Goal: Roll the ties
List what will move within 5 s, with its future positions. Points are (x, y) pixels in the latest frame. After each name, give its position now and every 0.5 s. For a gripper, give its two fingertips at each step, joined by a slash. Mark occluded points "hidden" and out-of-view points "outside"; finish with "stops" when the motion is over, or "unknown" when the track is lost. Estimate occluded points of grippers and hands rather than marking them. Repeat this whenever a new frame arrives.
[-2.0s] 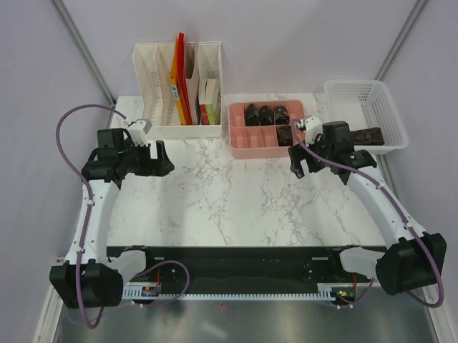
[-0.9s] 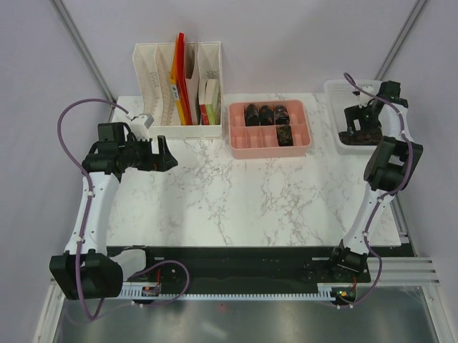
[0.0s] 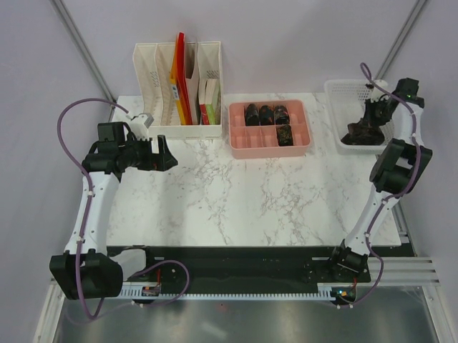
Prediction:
dark patterned necktie: (364, 134) (388, 100) (350, 122) (299, 174) (272, 204) stops
robot's left gripper: (156, 160)/(176, 162) (156, 157)/(176, 159) (157, 154)/(177, 157) (157, 155)/(176, 160) (170, 162)/(186, 173) (220, 192)/(223, 209) (239, 185)/(241, 202) (236, 182)/(239, 200) (235, 183)/(238, 201) (233, 183)/(236, 202) (231, 185)/(234, 204)
robot's right gripper: (362, 125)/(362, 125) (397, 74)/(397, 74) (373, 84)/(373, 84) (301, 157)/(301, 157) (274, 167)/(290, 153) (327, 184)/(339, 178) (323, 188)/(335, 185) (319, 185)/(332, 186) (321, 182)/(332, 184) (320, 179)/(327, 181) (318, 179)/(325, 180)

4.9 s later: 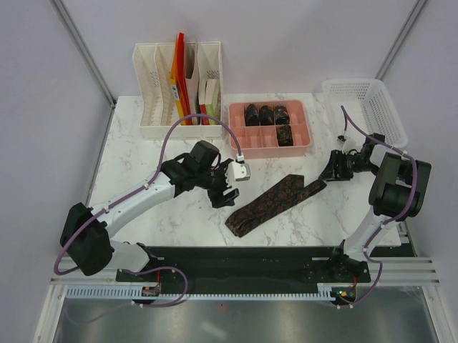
dark patterned necktie: (272, 204) (272, 204) (277, 202) (320, 188) (358, 165) (329, 160) (292, 178) (272, 185) (268, 186) (268, 186) (261, 184)
robot's left gripper: (231, 185)/(234, 203) (230, 185)/(233, 204) (229, 186)/(233, 205) (221, 178)/(227, 198) (207, 168)/(217, 185) (201, 164)/(213, 178) (179, 165)/(192, 168) (156, 171)/(170, 170) (190, 178)/(195, 196) (199, 184)/(198, 200) (181, 188)/(181, 196)
robot's right gripper: (319, 178)/(326, 180) (318, 183)/(326, 184) (322, 187)/(322, 187) (385, 148)/(385, 148) outside (321, 95)/(321, 95) (228, 173)/(228, 173) (179, 188)/(191, 179) (297, 162)/(310, 145) (339, 177)/(352, 162) (325, 189)/(336, 171)

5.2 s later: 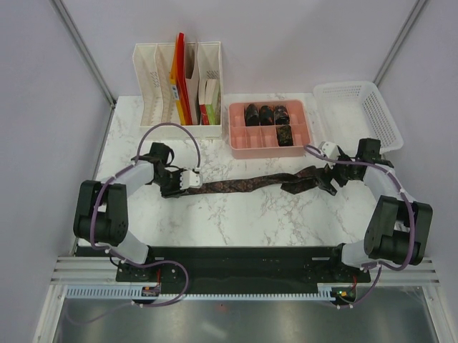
robot's left gripper: (179, 188)/(179, 196) (176, 172)/(178, 185) (163, 175)/(166, 181) (169, 189)/(174, 192) (173, 175)/(173, 175) (170, 183)/(170, 183) (168, 200)/(168, 202) (165, 183)/(166, 201) (175, 191)/(177, 209) (159, 192)/(160, 197) (156, 190)/(157, 195)
robot's right gripper: (319, 186)/(330, 168) (311, 177)/(317, 165) (310, 173)/(310, 173) (311, 165)/(311, 165) (322, 144)/(322, 144) (299, 175)/(300, 171) (297, 186)/(299, 168) (303, 183)/(306, 162) (302, 183)/(304, 164) (308, 179)/(312, 159) (304, 186)/(309, 168)

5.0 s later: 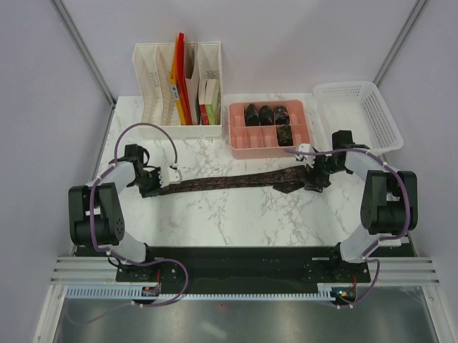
dark patterned necktie: (249, 182) (248, 179) (245, 180) (245, 180) (244, 175) (241, 162) (241, 189) (247, 189) (257, 193) (271, 199) (283, 208)
robot's left gripper: (156, 190)/(157, 195) (156, 190)/(157, 193) (159, 189)/(159, 193) (159, 190)/(159, 193) (159, 189)/(159, 192) (163, 190)/(163, 191) (158, 190)/(158, 191) (144, 189)/(144, 189) (144, 189)/(144, 189) (154, 189)/(154, 190) (173, 196)/(173, 197)
robot's right gripper: (304, 188)/(309, 169) (312, 163)/(312, 163) (305, 166)/(306, 162) (301, 185)/(308, 167) (298, 171)/(299, 169) (312, 135)/(312, 135) (285, 195)/(285, 195) (297, 181)/(298, 169) (299, 187)/(300, 185) (335, 205)/(336, 203) (353, 206)/(357, 196)

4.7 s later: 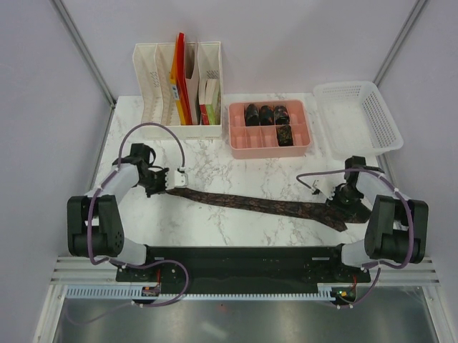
robot's left gripper: (165, 191)/(165, 192) (173, 202)/(173, 202) (174, 202)/(174, 204) (174, 203)/(174, 204) (171, 198)/(172, 205) (166, 172)/(173, 193) (162, 160)/(169, 180) (162, 185)/(165, 206) (164, 192)/(164, 210) (166, 195)/(166, 208) (166, 196)/(166, 203)
robot's right gripper: (345, 217)/(345, 215) (350, 203)/(354, 192) (337, 226)/(340, 216) (344, 198)/(344, 198) (343, 219)/(345, 210) (328, 158)/(341, 137) (241, 163)/(251, 147) (192, 183)/(199, 180) (190, 195)/(192, 194) (195, 200)/(196, 200) (195, 200)/(196, 200)

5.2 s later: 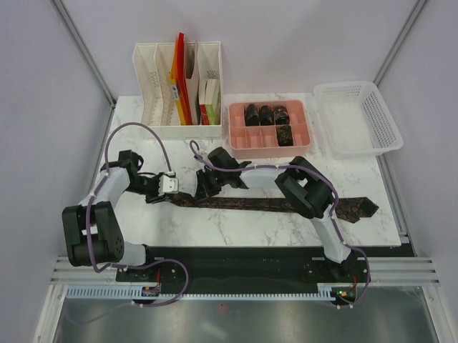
robot's left gripper: (172, 192)/(172, 200) (186, 192)/(185, 200) (179, 189)/(180, 199) (160, 188)/(171, 192) (159, 192)/(169, 190) (159, 194)/(170, 190) (159, 188)/(170, 183) (163, 184)/(171, 180) (167, 186)/(169, 185) (170, 180)/(170, 180) (185, 177)/(185, 177)
robot's right gripper: (195, 200)/(196, 200) (209, 183)/(213, 182) (211, 185)/(217, 184) (209, 196)/(213, 193) (207, 200)/(218, 187) (209, 210)/(214, 192) (208, 197)/(211, 188) (207, 200)/(213, 185) (210, 187)/(217, 178) (214, 182)/(219, 179) (214, 190)/(218, 190)

